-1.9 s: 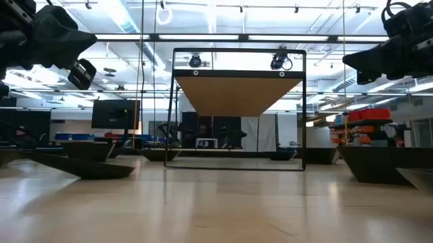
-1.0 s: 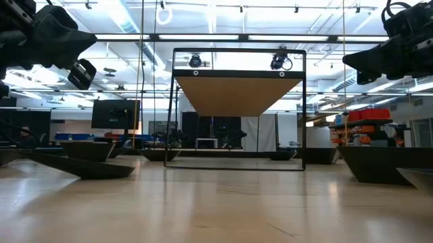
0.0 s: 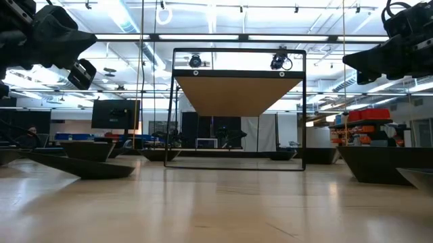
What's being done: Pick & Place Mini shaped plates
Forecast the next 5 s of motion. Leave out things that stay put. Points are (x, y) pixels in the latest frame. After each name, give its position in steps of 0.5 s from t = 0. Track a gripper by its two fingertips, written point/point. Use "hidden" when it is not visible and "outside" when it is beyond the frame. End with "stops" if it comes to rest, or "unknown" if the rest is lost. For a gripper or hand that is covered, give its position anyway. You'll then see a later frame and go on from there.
robot's right gripper: (343, 61)/(343, 62) (343, 61)/(343, 62) (343, 61)/(343, 62) (343, 61)/(343, 62) (343, 61)/(343, 62) (343, 61)/(343, 62) (343, 61)/(343, 62) (343, 61)/(343, 62) (343, 61)/(343, 62) (343, 48)/(342, 49) outside/(355, 0)

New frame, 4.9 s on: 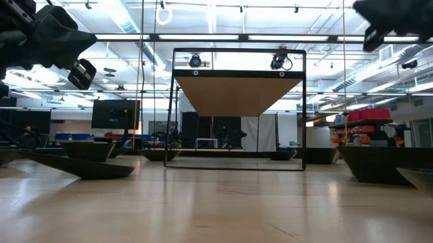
robot's left gripper: (94, 39)/(94, 39) (94, 39)/(94, 39) (94, 39)/(94, 39) (94, 39)/(94, 39) (94, 39)/(94, 39) (94, 39)/(94, 39) (94, 39)/(94, 39) (94, 39)/(94, 39) (94, 39)/(94, 39) (94, 39)/(94, 39) outside
robot's right gripper: (353, 4)/(352, 5) outside outside outside outside outside outside stops

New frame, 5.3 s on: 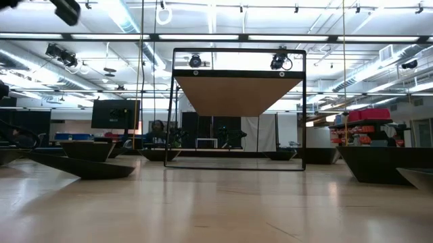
robot's left gripper: outside outside outside outside outside outside (103, 4)/outside (125, 11)/(126, 5) (137, 35)/(138, 29) (151, 49)/(155, 42) (161, 76)/(167, 72)

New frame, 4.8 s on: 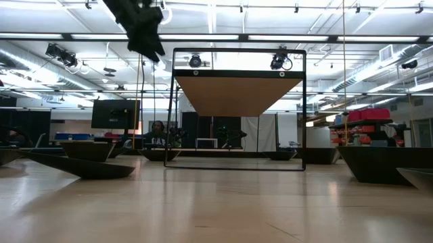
robot's left gripper: (160, 64)/(165, 58) (160, 90)/(166, 87) (156, 112)/(162, 109) (151, 131)/(158, 128) (147, 146)/(155, 143) (148, 147)/(156, 144) (148, 154)/(156, 150) (149, 155)/(155, 152) stops

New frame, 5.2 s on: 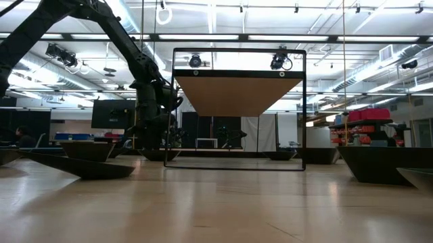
mini black plate: (157, 152) (157, 152) (157, 152) (157, 152) (157, 151) (157, 149) (157, 144) (158, 128) hidden hidden hidden
robot's left gripper: (151, 155)/(157, 153) (150, 155)/(156, 154) (149, 158)/(155, 157) (150, 158)/(154, 157) (151, 158)/(153, 157) (150, 156)/(150, 156) (149, 147)/(149, 147) (149, 129)/(149, 129) (160, 98)/(160, 98) (187, 78)/(187, 78) (215, 52)/(215, 52)

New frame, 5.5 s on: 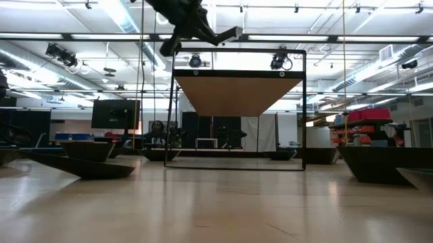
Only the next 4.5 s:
mini black plate: (229, 35) (233, 47) (236, 58) (237, 66) (233, 70) hidden hidden hidden hidden hidden
robot's left gripper: (219, 42)/(219, 42) (217, 49)/(217, 49) (225, 63)/(226, 63) (229, 70)/(229, 70) (223, 76)/(223, 75) (220, 78)/(228, 72) (213, 69)/(224, 59) (179, 71)/(191, 64) (155, 83)/(165, 80) (158, 84)/(166, 81)

